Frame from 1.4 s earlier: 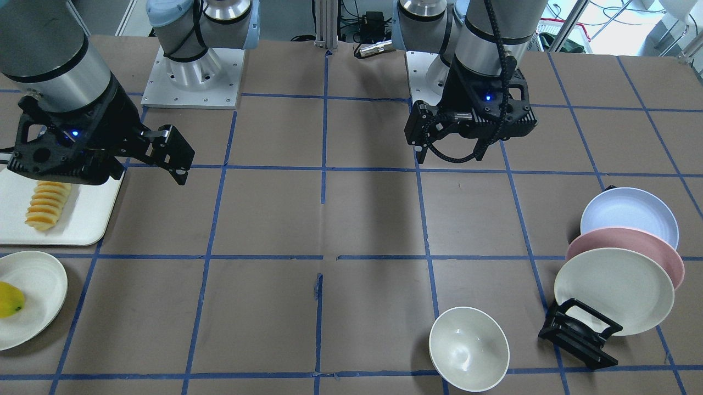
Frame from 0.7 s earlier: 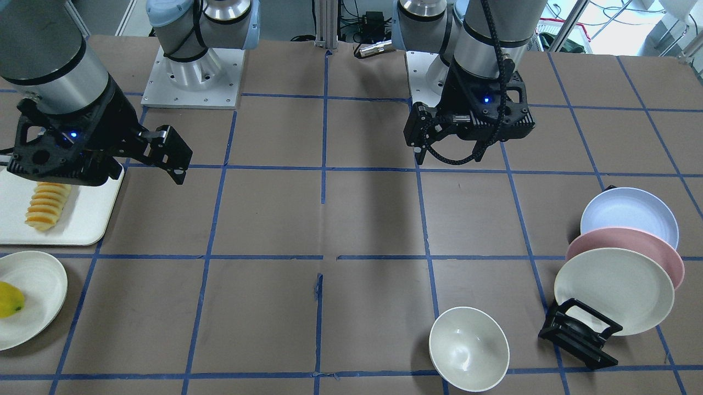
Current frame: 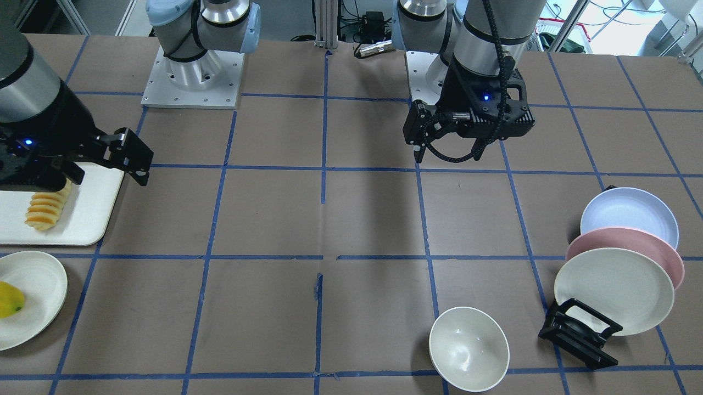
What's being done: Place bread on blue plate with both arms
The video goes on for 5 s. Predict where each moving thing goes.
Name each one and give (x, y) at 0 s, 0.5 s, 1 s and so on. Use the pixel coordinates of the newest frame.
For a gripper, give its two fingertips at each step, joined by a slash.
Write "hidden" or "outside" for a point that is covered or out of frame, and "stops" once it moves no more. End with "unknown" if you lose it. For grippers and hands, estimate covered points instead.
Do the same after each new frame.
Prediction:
ridged yellow bread loaf: (49, 199) (49, 199) (49, 199) (49, 199) (49, 199) (49, 199) (49, 199) (49, 199) (46, 196) (39, 192) (36, 191)
robot's left gripper: (471, 157)/(419, 159) (465, 159)/(414, 160) (472, 153)/(420, 154) (471, 157)/(419, 158) (490, 158)/(436, 155) (586, 146)/(530, 152) (665, 138)/(625, 158) (687, 172)/(660, 196) (675, 192)/(654, 215) (663, 200)/(652, 212) (662, 204)/(662, 204)
robot's right gripper: (144, 180)/(85, 178) (58, 181)/outside (12, 193)/outside (43, 198)/outside (58, 198)/(18, 200) (65, 197)/(26, 199) (69, 198)/(31, 200) (69, 199)/(32, 201) (59, 195)/(41, 196) (47, 193)/(39, 194) (42, 191)/(37, 192)

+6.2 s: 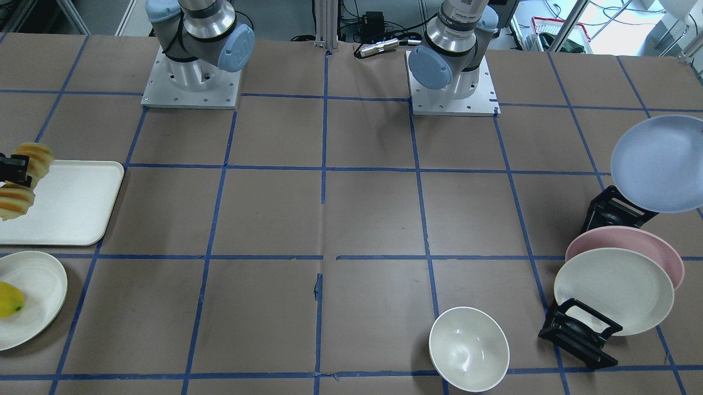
ridged yellow bread loaf: (22, 181) (34, 180) (46, 179) (69, 180) (102, 182) (142, 187) (206, 203) (270, 219) (303, 234) (323, 247) (327, 249)
blue plate: (665, 163) (562, 182) (459, 201) (387, 220) (348, 240) (319, 255) stops
robot's left gripper: outside (667, 134)/(667, 134) (538, 175)/(538, 175) (402, 227)/(402, 227) (360, 256)/(360, 256) (361, 258)/(359, 258) (382, 267)/(351, 259) (431, 204)/(384, 198) (478, 152)/(428, 153) (487, 185)/(433, 188) (484, 184)/(427, 183)
robot's right gripper: (29, 182)/(22, 182) (32, 180)/(26, 180) (47, 179)/(41, 178) (68, 184)/(61, 183) (91, 185)/(85, 185) (143, 185)/(137, 185) (218, 204)/(212, 204) (279, 221)/(274, 221) (312, 232)/(307, 232) (327, 239)/(312, 240) (325, 237)/(282, 240)

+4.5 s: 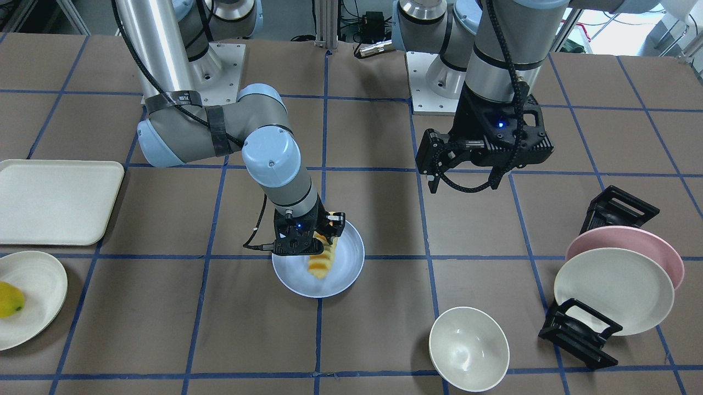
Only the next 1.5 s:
robot's left gripper: (488, 184)/(433, 187) (484, 184)/(428, 183) (476, 175)/(421, 173) (477, 157)/(422, 154)
robot's right gripper: (327, 239)/(312, 239) (329, 237)/(286, 240) (228, 217)/(176, 219) (181, 165)/(121, 168)

